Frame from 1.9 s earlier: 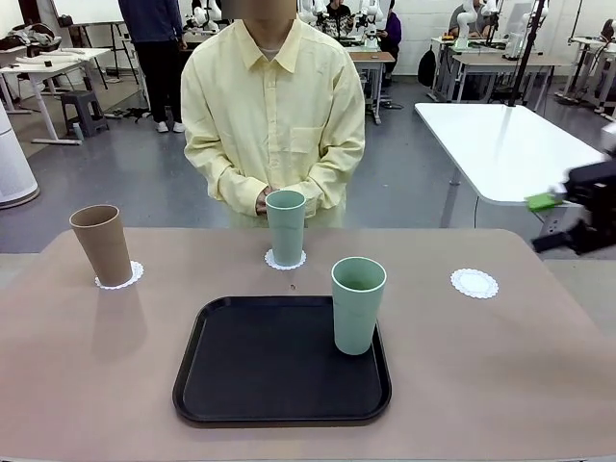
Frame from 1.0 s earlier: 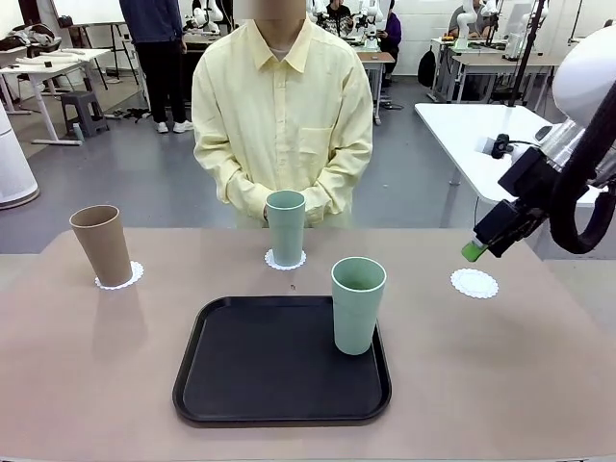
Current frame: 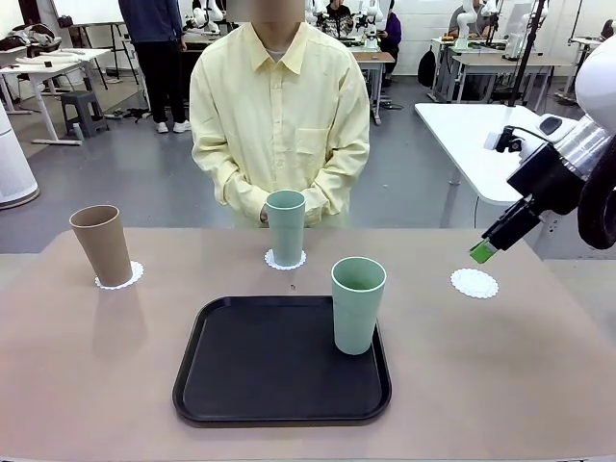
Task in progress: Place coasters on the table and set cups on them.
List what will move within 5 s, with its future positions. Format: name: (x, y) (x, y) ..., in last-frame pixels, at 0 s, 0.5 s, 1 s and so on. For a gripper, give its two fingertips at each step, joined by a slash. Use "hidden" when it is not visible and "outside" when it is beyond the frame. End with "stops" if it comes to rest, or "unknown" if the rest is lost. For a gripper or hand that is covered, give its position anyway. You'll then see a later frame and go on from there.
robot's right gripper: (489, 243)/(476, 257) (436, 258)/(445, 286) (426, 261)/(441, 288) (415, 254)/(431, 285) (417, 281)/(436, 316) (408, 290)/(427, 324) (394, 290)/(408, 325) (392, 289)/(406, 324) (392, 290)/(406, 325) (385, 294)/(396, 327) (382, 293)/(391, 325)

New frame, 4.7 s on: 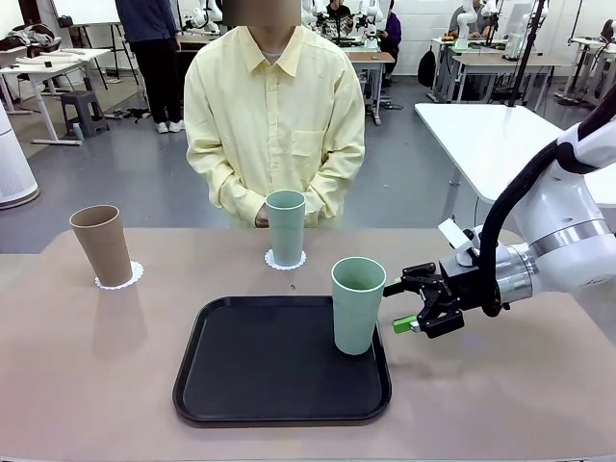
light green cup: (357, 304) (357, 304) (357, 304) (357, 304) (355, 305) (353, 305) (351, 305) (349, 307) (350, 296) (366, 237) (401, 213)
robot's right gripper: (383, 293)/(393, 325) (379, 296)/(387, 327) (373, 290)/(381, 320) (365, 292)/(374, 323) (357, 296)/(367, 327) (350, 300)/(361, 331) (344, 304)/(355, 335) (339, 320)/(341, 325) (338, 315)/(343, 330) (351, 250)/(357, 275) (369, 215)/(371, 236)

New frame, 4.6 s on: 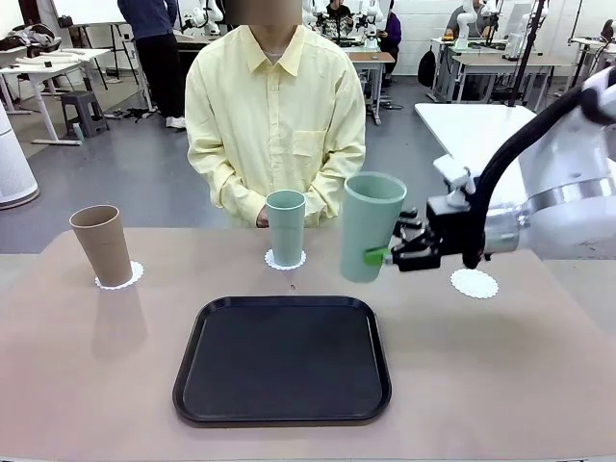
light green cup: (370, 225) (409, 210) (448, 196) (487, 181) (510, 173) (508, 176) (500, 189) (496, 209) (495, 229) (490, 242) (487, 249)
robot's right gripper: (357, 234)/(363, 258) (368, 216)/(371, 237) (392, 213)/(394, 233) (482, 190)/(483, 206) (499, 184)/(501, 198) (499, 184)/(500, 198) (490, 199)/(492, 213) (487, 217)/(490, 233) (487, 237)/(491, 252) (481, 249)/(486, 265) (477, 255)/(485, 272)

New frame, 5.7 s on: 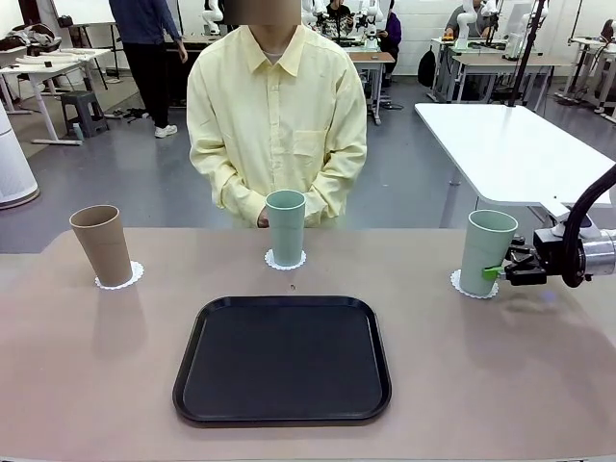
robot's right gripper: (476, 255)/(484, 273) (477, 256)/(484, 274) (478, 255)/(487, 275) (489, 259)/(496, 281) (510, 259)/(515, 280) (557, 243)/(549, 259) (588, 217)/(570, 239) (608, 176)/(582, 204) (607, 176)/(581, 202) (606, 176)/(580, 202) (611, 179)/(584, 205)

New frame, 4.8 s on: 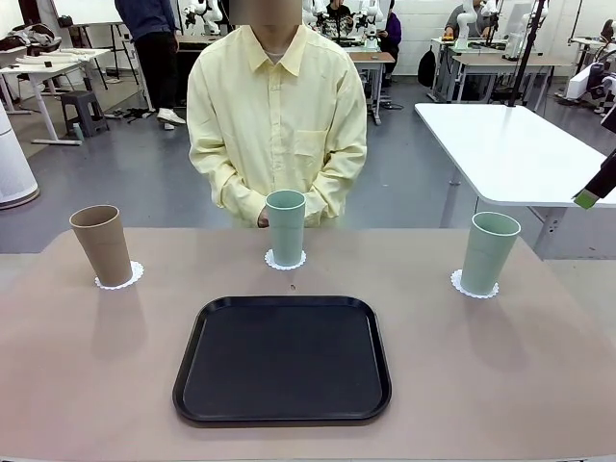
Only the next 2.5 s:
robot's right gripper: (606, 176)/(580, 202) outside outside outside outside outside

